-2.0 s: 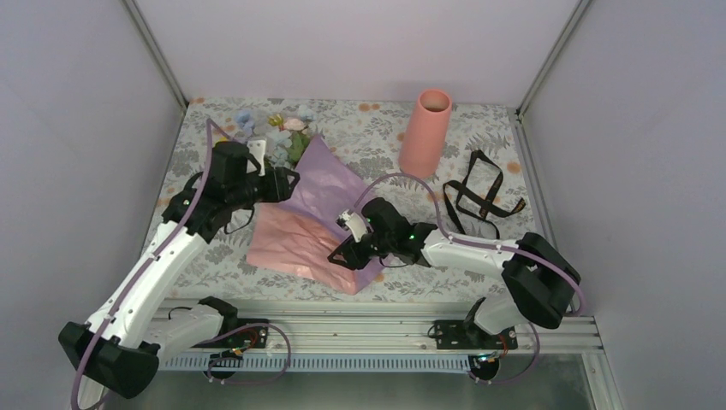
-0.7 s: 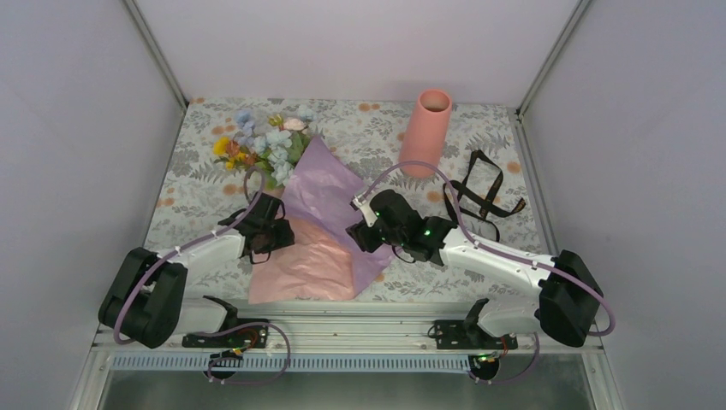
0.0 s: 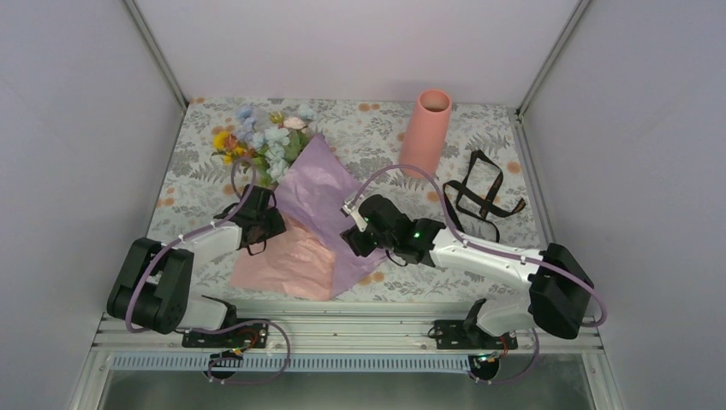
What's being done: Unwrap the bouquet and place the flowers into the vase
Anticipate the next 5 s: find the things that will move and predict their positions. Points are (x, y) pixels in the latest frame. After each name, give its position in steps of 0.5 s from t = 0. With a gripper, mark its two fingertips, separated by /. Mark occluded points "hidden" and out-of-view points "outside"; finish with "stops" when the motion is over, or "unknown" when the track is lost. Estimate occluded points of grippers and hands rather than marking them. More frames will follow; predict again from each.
robot's left gripper: (269, 228)/(282, 222) (260, 224)/(282, 213) (243, 198)/(274, 184) (204, 186)/(243, 175) (199, 191)/(240, 183) (197, 192)/(238, 184) (195, 192)/(237, 184) (195, 192)/(237, 184) (195, 191)/(237, 183) (224, 191)/(261, 186) (246, 196)/(277, 190)
robot's right gripper: (341, 236)/(358, 220) (332, 244)/(348, 228) (327, 248)/(343, 230) (320, 250)/(335, 232) (326, 262)/(339, 243) (334, 247)/(340, 239) (321, 253)/(331, 239) (329, 241)/(333, 236) (347, 214)/(347, 213) (380, 187)/(380, 187) (394, 177)/(394, 177)

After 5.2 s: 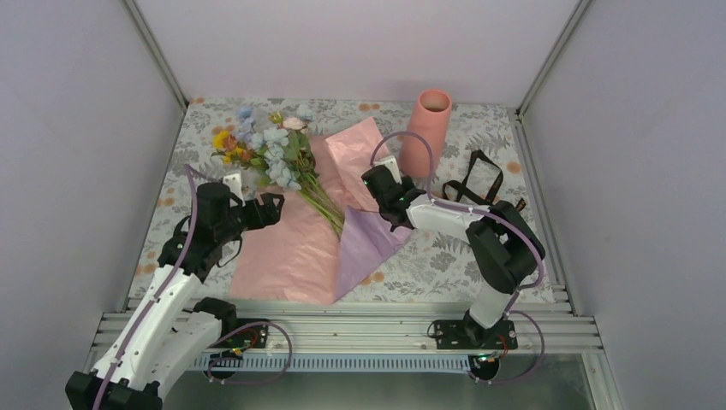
robot's left gripper: (253, 203)/(282, 197) (262, 211)/(290, 203) (270, 225)/(297, 214) (269, 228)/(295, 212) (264, 222)/(288, 204) (260, 219)/(284, 201) (260, 219)/(283, 200) (256, 222)/(281, 203) (292, 211)/(317, 205) (326, 227)/(347, 229) (347, 243)/(365, 251)
robot's right gripper: (399, 183)/(400, 182) (405, 189)/(407, 189) (400, 184)/(415, 182) (386, 192)/(404, 189) (372, 196)/(388, 193) (367, 192)/(373, 191) (413, 203)/(414, 203) (421, 208)/(428, 209) (415, 195)/(434, 197) stops

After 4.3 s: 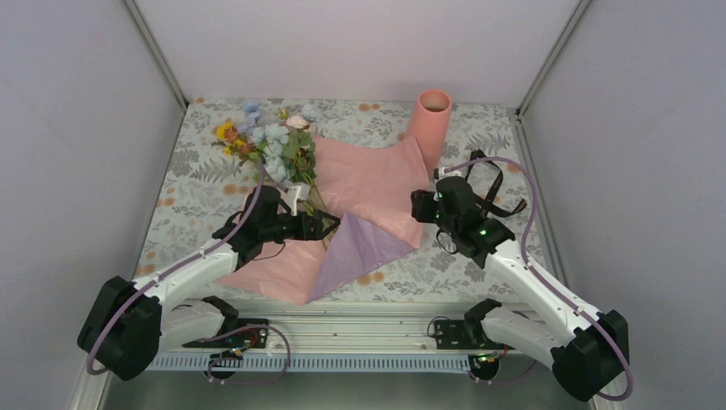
pink and purple wrapping paper: (329, 213) (329, 216) (328, 219) (328, 221) (328, 222) (328, 226) (328, 229) (328, 231) (311, 233) stops
robot's left gripper: (318, 221)/(339, 221) (337, 237)/(356, 242) (371, 266)/(385, 281) (384, 287)/(395, 305) (381, 278)/(391, 297) (338, 223)/(362, 231) (289, 224)/(318, 217) (267, 217)/(293, 201) (235, 211)/(259, 190) (219, 218)/(244, 195) (223, 206)/(250, 186)
robot's right gripper: (413, 194)/(432, 196) (412, 194)/(431, 196) (408, 194)/(427, 196) (398, 199)/(414, 200) (397, 233)/(413, 236) (406, 249)/(422, 253) (412, 232)/(431, 237) (403, 222)/(417, 224) (388, 202)/(401, 203) (388, 201)/(399, 202) (400, 207)/(414, 209)

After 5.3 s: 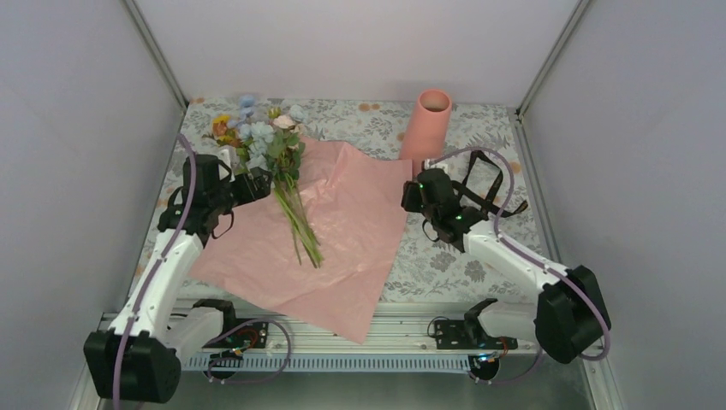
robot's left gripper: (239, 184)/(270, 174) (252, 189)/(282, 188) (263, 196)/(284, 190) (277, 204)/(291, 198) (291, 196)/(303, 191) (297, 198)/(309, 195) (303, 201)/(315, 198) (310, 197)/(323, 194) (306, 203)/(319, 201) (302, 196)/(317, 193) (299, 196)/(313, 194)
robot's right gripper: (405, 185)/(425, 187) (388, 172)/(403, 172) (368, 192)/(382, 190) (372, 195)/(386, 193) (371, 201)/(385, 199) (372, 203)/(386, 200) (374, 204)/(388, 202) stops

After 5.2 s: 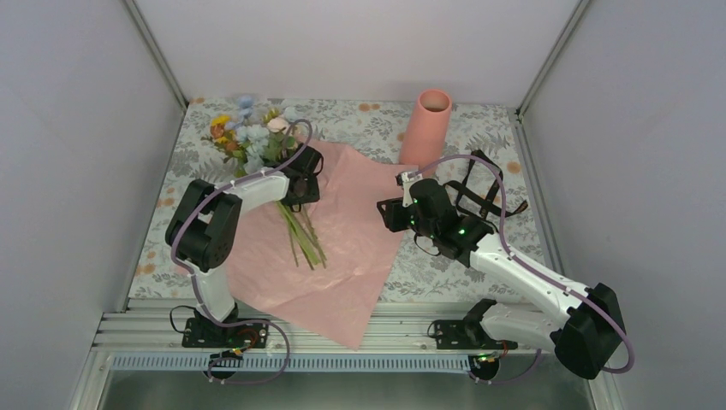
peach rose stem: (290, 167) (298, 165) (309, 157) (320, 148) (332, 140) (347, 140) (348, 141) (358, 126) (415, 63) (455, 23) (459, 27)
robot's left gripper: (298, 196)/(312, 194) (307, 194)/(309, 194) (313, 183)/(315, 183) (319, 184)/(321, 183) (327, 183)/(329, 184) (334, 192)/(334, 193) (334, 195)/(334, 195) (320, 186)/(335, 201) (292, 185)/(319, 201) (285, 189)/(315, 204) (285, 189)/(315, 204)
robot's right gripper: (378, 204)/(392, 202) (378, 205)/(392, 203) (377, 205)/(392, 203) (368, 198)/(383, 196) (352, 180)/(364, 178) (338, 175)/(347, 174) (332, 177)/(337, 177) (337, 169)/(338, 169) (394, 94)/(396, 94) (456, 23)/(459, 23) (465, 20)/(468, 20)

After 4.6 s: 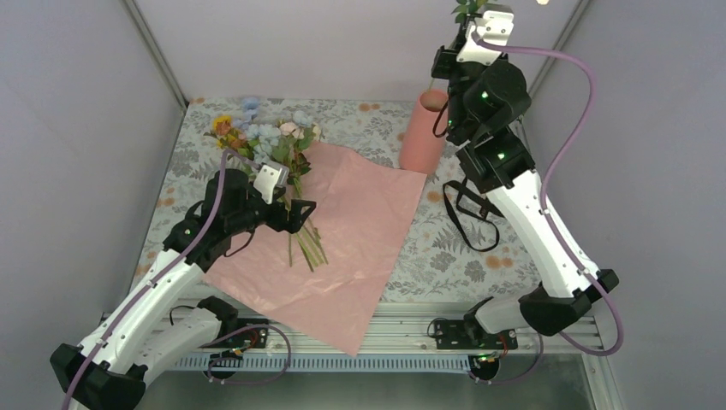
peach rose stem: (462, 17) (458, 29) (445, 58) (437, 74) (448, 67) (455, 66) stops
robot's left gripper: (285, 189)/(315, 204) (285, 189)/(314, 204) (285, 190)/(315, 204) (284, 190)/(314, 204) (281, 189)/(312, 202) (270, 195)/(305, 200) (285, 194)/(305, 192) (297, 192)/(308, 190) (300, 196)/(309, 194) (303, 196)/(306, 195) (303, 180)/(305, 180)
robot's right gripper: (468, 16)/(471, 17) (461, 27)/(464, 27) (434, 72)/(437, 72) (422, 93)/(435, 94) (427, 95)/(459, 100) (421, 139)/(458, 143) (419, 157)/(453, 161) (420, 158)/(455, 159) (420, 160)/(454, 161) stops

